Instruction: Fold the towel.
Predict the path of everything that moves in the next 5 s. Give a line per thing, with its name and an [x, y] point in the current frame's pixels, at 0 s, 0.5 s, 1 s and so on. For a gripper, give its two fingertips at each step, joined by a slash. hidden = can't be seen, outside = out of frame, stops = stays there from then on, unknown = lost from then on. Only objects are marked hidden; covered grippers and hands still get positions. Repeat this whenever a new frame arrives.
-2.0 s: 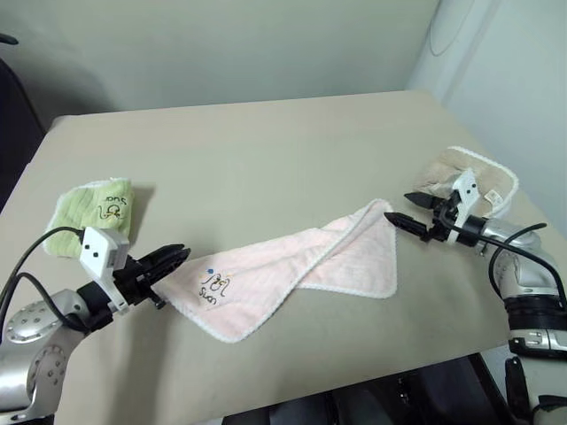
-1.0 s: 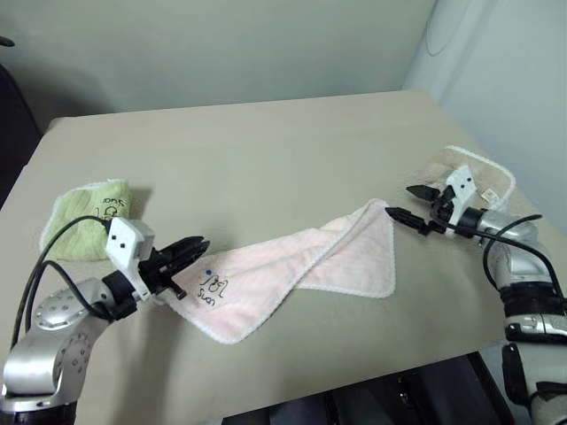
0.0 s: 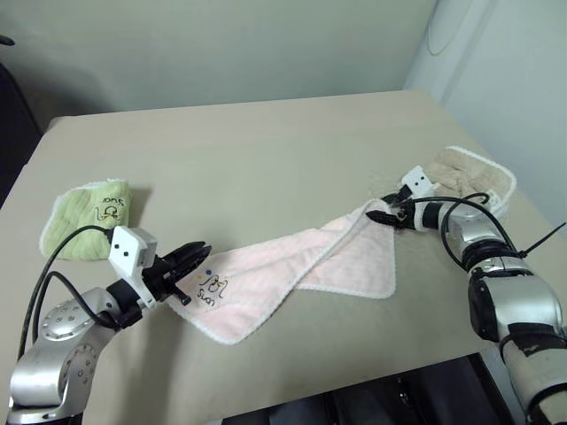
pink towel: [280, 271] [280, 271] [280, 271] [280, 271] [280, 270] [282, 263] [282, 226] [271, 134] [275, 232] [265, 224] [267, 231]
left gripper: [212, 247]/[206, 243] [202, 249]/[196, 245] [215, 342]/[210, 289] [234, 368]/[238, 315] [238, 342]/[238, 317] [233, 293]/[230, 288] [198, 196]/[193, 192] [144, 106]/[140, 102] [154, 254]/[149, 251] [146, 221]/[139, 218] [168, 231]/[158, 226]
right gripper: [365, 213]/[381, 198] [372, 205]/[376, 202] [369, 204]/[371, 201] [370, 210]/[373, 207] [371, 210]/[374, 208] [373, 207]/[376, 205] [389, 172]/[393, 169] [420, 102]/[425, 97] [400, 226]/[404, 222] [385, 191]/[389, 187] [368, 196]/[373, 190]

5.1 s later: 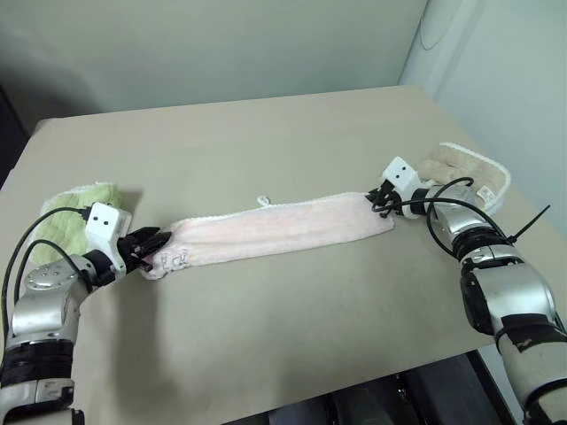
pink towel: [268, 232] [274, 228] [282, 223] [283, 222] [279, 225] [261, 237] [261, 237] [258, 238] [250, 239] [279, 231] [293, 229]
left gripper: [172, 233]/[161, 228] [182, 230]/[160, 223] [189, 227]/[163, 219] [169, 242]/[147, 234] [187, 257]/[170, 250] [166, 276]/[160, 274] [165, 286]/[152, 278] [120, 245]/[101, 242] [178, 254]/[161, 244] [203, 265]/[187, 254] [209, 265]/[194, 254]
right gripper: [365, 197]/[369, 191] [374, 199]/[384, 192] [385, 201]/[400, 196] [393, 199]/[411, 193] [388, 198]/[406, 192] [388, 198]/[404, 193] [384, 190]/[388, 192] [374, 217]/[384, 230] [355, 207]/[367, 226] [379, 200]/[387, 211] [361, 212]/[366, 215]

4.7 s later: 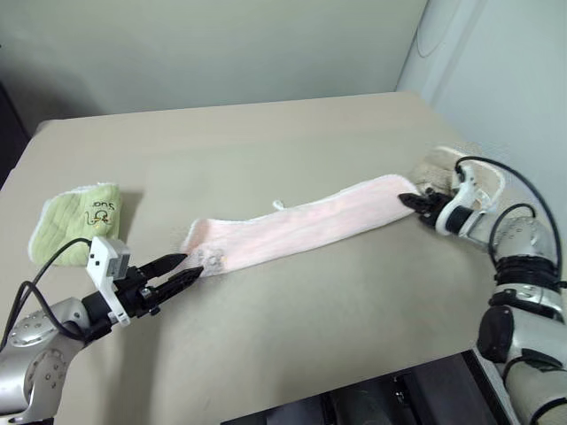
pink towel: [299, 227] [288, 231] [284, 233] [284, 233] [285, 233] [285, 233] [288, 231] [297, 213] [316, 215] [318, 208] [316, 193]
left gripper: [204, 267]/[188, 255] [213, 265]/[197, 253] [220, 265]/[204, 254] [218, 259]/[203, 250] [214, 253]/[203, 249] [220, 259]/[217, 258] [217, 247]/[214, 245] [238, 192]/[233, 190] [310, 203]/[306, 200] [320, 187]/[316, 185] [298, 146]/[293, 143]
right gripper: [398, 196]/[402, 202] [337, 224]/[341, 223] [307, 242]/[311, 230] [307, 234]/[314, 216] [315, 209]/[323, 198] [311, 198]/[315, 194] [319, 174]/[323, 169] [352, 162]/[356, 159] [378, 160]/[383, 158] [390, 162]/[394, 160] [379, 166]/[384, 163]

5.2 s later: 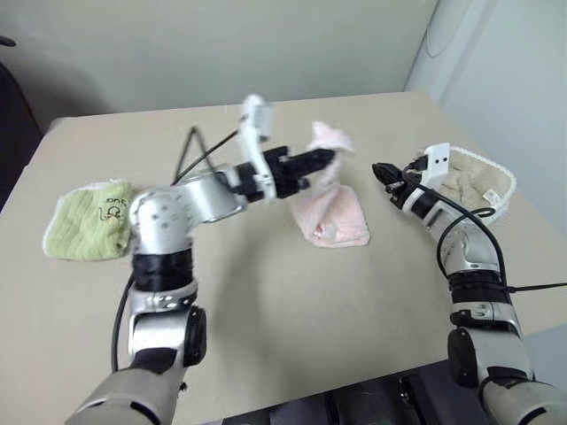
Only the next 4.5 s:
pink towel: [330, 198] [338, 221] [340, 220] [339, 224] [343, 225] [348, 224] [353, 223] [283, 216] [158, 205] [65, 206]
left gripper: [337, 154]/[332, 151] [377, 235]/[373, 231] [314, 169]/[308, 166] [320, 218]/[316, 214] [326, 224]/[323, 220] [333, 222]/[330, 218] [340, 220]/[336, 216] [266, 216]/[262, 213] [137, 208]/[133, 206] [61, 219]/[55, 219]
right gripper: [372, 166]/[377, 164] [397, 163]/[402, 161] [383, 166]/[387, 165] [350, 211]/[354, 210] [348, 211]/[352, 209] [357, 198]/[361, 196] [365, 185]/[370, 182] [370, 176]/[375, 173] [374, 166]/[379, 163] [373, 156]/[377, 153]

